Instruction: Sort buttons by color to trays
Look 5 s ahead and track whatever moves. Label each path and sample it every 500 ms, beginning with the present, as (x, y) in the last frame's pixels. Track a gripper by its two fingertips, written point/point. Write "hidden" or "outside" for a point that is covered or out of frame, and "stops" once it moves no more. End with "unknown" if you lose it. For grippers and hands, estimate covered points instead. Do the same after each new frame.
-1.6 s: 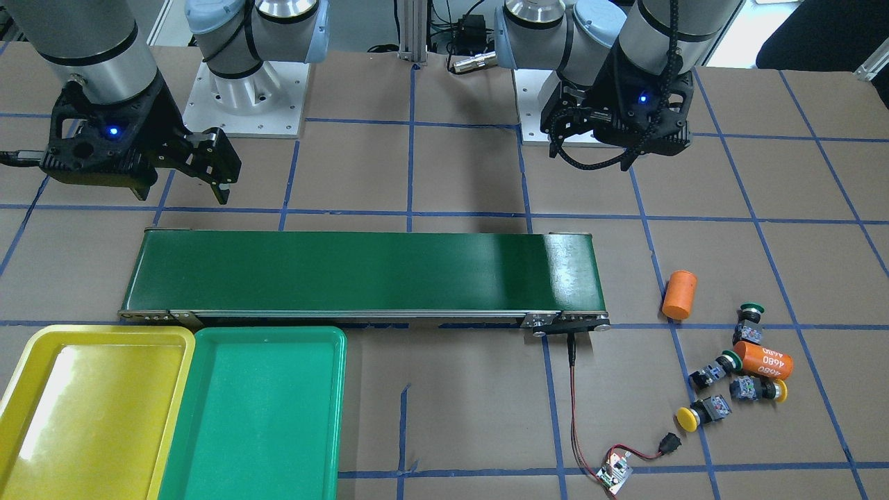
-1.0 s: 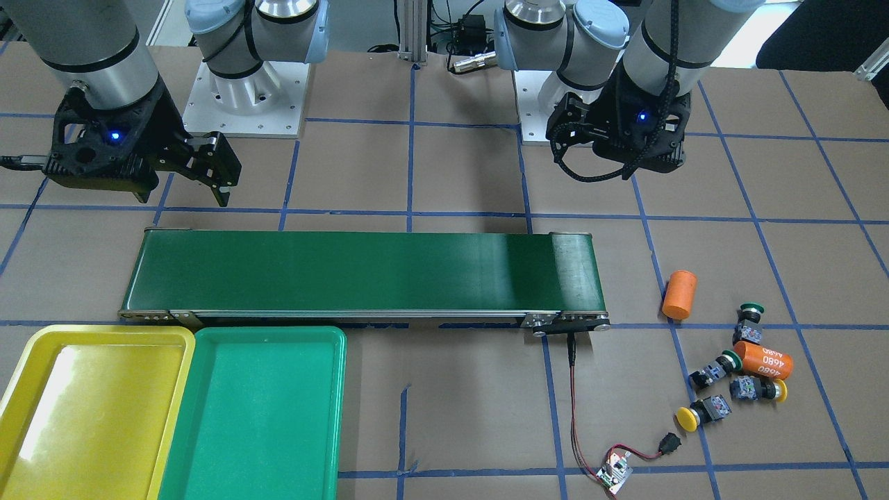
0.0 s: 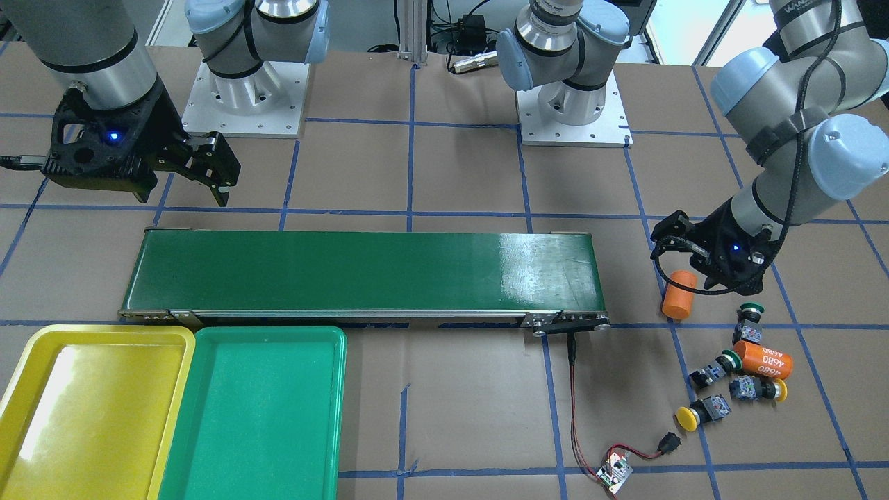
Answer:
plain orange cylinder: (679, 294) (679, 294) (679, 294) (679, 295) (679, 297) (646, 274) (594, 251) (552, 249) (537, 252) (528, 256) (518, 259)
robot's left gripper: (702, 285)/(653, 258) (719, 312)/(675, 282) (719, 314)/(677, 287) (705, 306)/(664, 282) (689, 303)/(660, 287) (682, 287)/(660, 273) (607, 259)/(592, 236) (545, 257)/(537, 233) (541, 265)/(537, 240) (546, 274)/(538, 228) (601, 319)/(583, 267)

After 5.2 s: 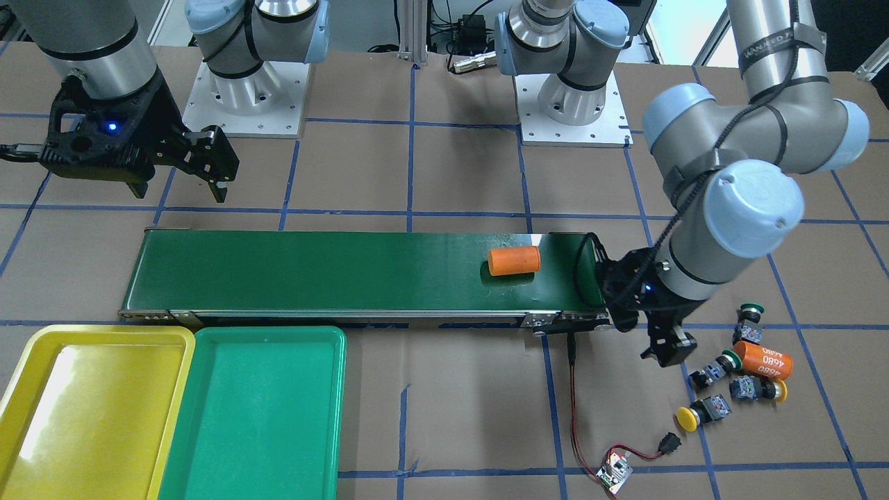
plain orange cylinder: (514, 261) (504, 264) (494, 265) (483, 265) (473, 265) (462, 265) (450, 265) (439, 265) (427, 265) (416, 265) (405, 265)
yellow push button: (703, 412) (703, 412) (703, 412) (703, 412) (703, 412) (703, 412) (703, 412) (655, 362) (606, 309) (562, 266) (538, 261)
robot's left gripper: (643, 352)/(620, 298) (719, 405)/(691, 351) (725, 427)/(698, 376) (714, 432)/(687, 382) (715, 435)/(688, 387) (716, 438)/(689, 390) (704, 422)/(691, 399) (688, 389)/(677, 365) (619, 330)/(612, 305) (558, 273)/(555, 250) (532, 267)/(531, 246)
robot's right gripper: (222, 201)/(150, 197) (224, 193)/(153, 189) (235, 201)/(168, 198) (236, 212)/(171, 211) (245, 205)/(182, 216) (251, 205)/(193, 224) (244, 211)/(196, 246) (240, 208)/(208, 252) (244, 223)/(225, 268) (249, 227)/(237, 272) (250, 229)/(239, 274)

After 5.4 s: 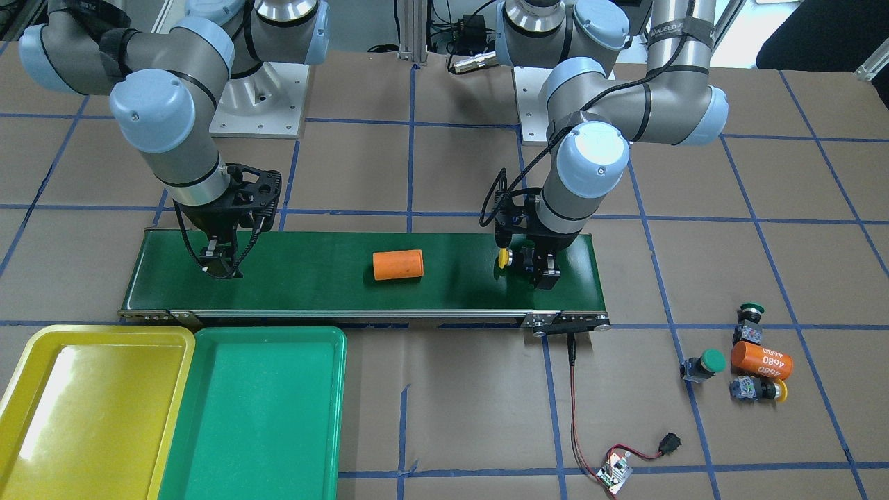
plain orange cylinder: (397, 265) (386, 265) (374, 265) (363, 265) (351, 264) (339, 264) (328, 264) (316, 264) (304, 264) (293, 264) (286, 262)
yellow push button: (521, 258) (511, 258) (501, 258) (489, 258) (478, 258) (467, 258) (456, 258) (445, 258) (434, 258) (423, 258) (411, 258)
green push button: (703, 367) (703, 367) (703, 367) (703, 367) (703, 367) (700, 362) (692, 346) (663, 320) (602, 277) (553, 244) (545, 246)
robot's left gripper: (536, 280)/(533, 241) (602, 292)/(585, 246) (673, 354)/(646, 303) (698, 389)/(680, 336) (706, 383)/(692, 332) (710, 384)/(696, 334) (699, 366)/(694, 347) (670, 327)/(664, 307) (600, 264)/(596, 245) (550, 258)/(548, 240) (542, 265)/(540, 248)

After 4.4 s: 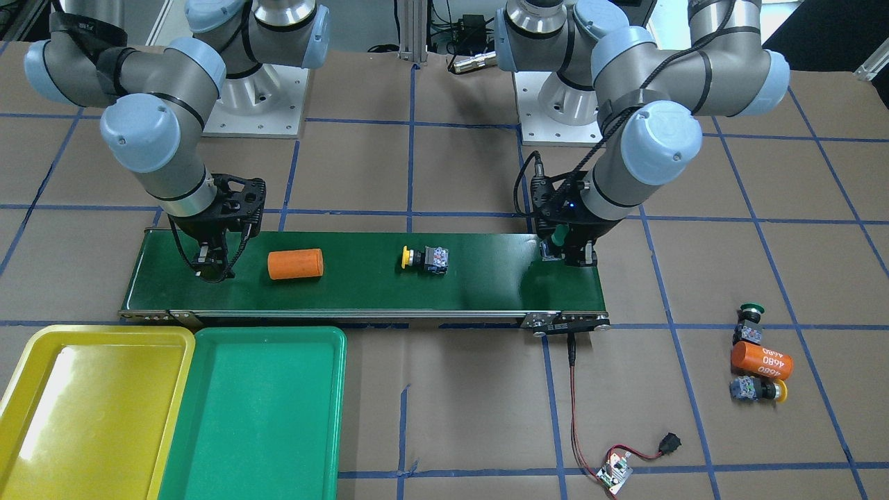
plain orange cylinder: (294, 264) (287, 262) (280, 261) (274, 260) (270, 261) (264, 262) (255, 266) (244, 268) (229, 268) (215, 268) (203, 268)
yellow push button: (425, 258) (413, 258) (402, 258) (390, 258) (380, 258) (369, 258) (358, 258) (347, 258) (336, 258) (325, 258) (314, 258)
green push button: (554, 243) (547, 246) (539, 248) (531, 250) (522, 249) (512, 249) (501, 249) (490, 249) (479, 249) (468, 249) (457, 249)
robot's left gripper: (558, 255)/(555, 237) (542, 265)/(540, 247) (541, 267)/(539, 249) (544, 274)/(539, 241) (581, 282)/(569, 236) (669, 309)/(646, 260) (743, 359)/(723, 307) (779, 378)/(765, 326) (772, 379)/(761, 329) (763, 383)/(753, 333) (754, 376)/(745, 326)
robot's right gripper: (240, 233)/(232, 276) (244, 234)/(236, 277) (249, 236)/(242, 278) (255, 238)/(248, 278) (254, 242)/(248, 281) (251, 247)/(245, 288) stops

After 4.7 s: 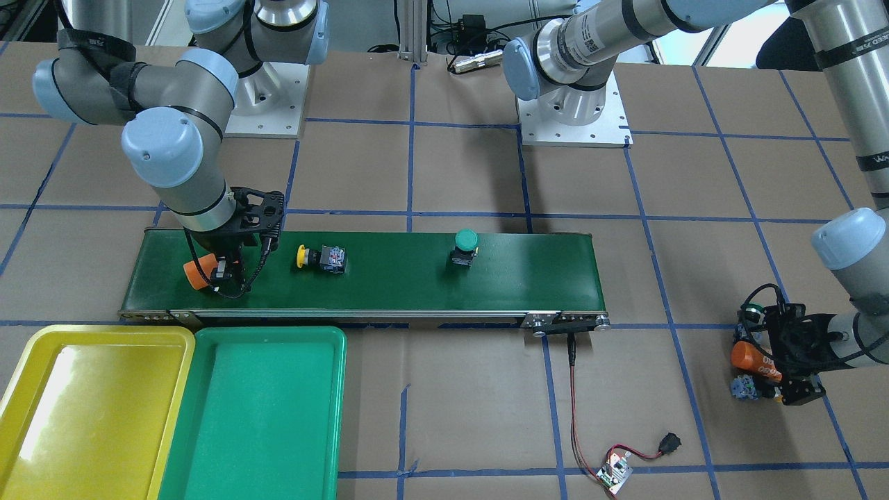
plain orange cylinder: (210, 268) (199, 268) (189, 268) (178, 268) (168, 268) (158, 267) (150, 267) hidden hidden hidden hidden
yellow push button: (321, 258) (310, 258) (300, 257) (289, 257) (278, 257) (267, 257) (248, 263) (201, 288) (155, 312) (116, 334) (106, 344)
green push button: (464, 249) (454, 249) (444, 249) (434, 249) (423, 249) (412, 249) (402, 248) (390, 248) (379, 248) (367, 247) (356, 247)
orange cylinder marked 4680: (760, 361) (761, 361) (762, 361) (763, 361) (762, 361) (761, 361) (752, 357) (720, 337) (687, 317) (651, 299) (604, 287)
robot's left gripper: (760, 382)/(751, 332) (751, 372)/(742, 323) (756, 374)/(747, 325) (781, 374)/(768, 324) (791, 378)/(778, 328) (780, 380)/(767, 331) (770, 377)/(763, 343) (775, 372)/(768, 345) (744, 354)/(739, 324) (656, 308)/(653, 279) (588, 287)/(584, 259)
robot's right gripper: (254, 248)/(248, 288) (259, 247)/(253, 288) (259, 247)/(253, 288) (259, 246)/(253, 287) (262, 242)/(255, 282) (270, 240)/(265, 280) (269, 250)/(265, 274) (250, 264)/(245, 285) (170, 308)/(160, 332) (129, 326)/(119, 351) (100, 338)/(90, 362)

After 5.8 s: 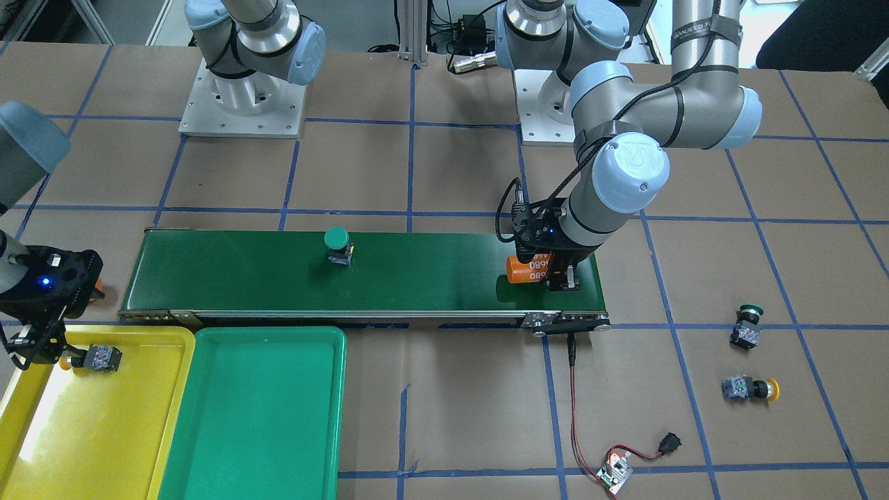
green push button: (339, 247) (326, 246) (314, 246) (303, 246) (291, 246) (279, 246) (267, 246) (254, 252) (242, 261) (248, 335) (253, 400)
orange cylinder marked 4680: (532, 268) (521, 267) (509, 266) (498, 265) (487, 264) (476, 264) (466, 264) (455, 264) (444, 264) (434, 264) (425, 264)
green push button: (747, 326) (747, 326) (747, 326) (747, 326) (747, 326) (747, 326) (747, 326) (699, 310) (648, 293) (592, 278) (543, 265)
robot's left gripper: (544, 281)/(540, 255) (584, 291)/(571, 241) (688, 322)/(660, 274) (765, 347)/(724, 309) (769, 347)/(727, 316) (764, 347)/(724, 319) (749, 332)/(731, 321) (747, 332)/(729, 316) (651, 307)/(642, 285) (569, 276)/(567, 256) (541, 280)/(541, 260)
robot's right gripper: (103, 300)/(82, 353) (153, 247)/(138, 298) (192, 230)/(180, 279) (232, 224)/(222, 272) (261, 219)/(252, 266) (270, 218)/(261, 264) (276, 219)/(269, 263) (261, 238)/(258, 255) (250, 260)/(245, 277) (234, 327)/(228, 347) (249, 363)/(240, 395)

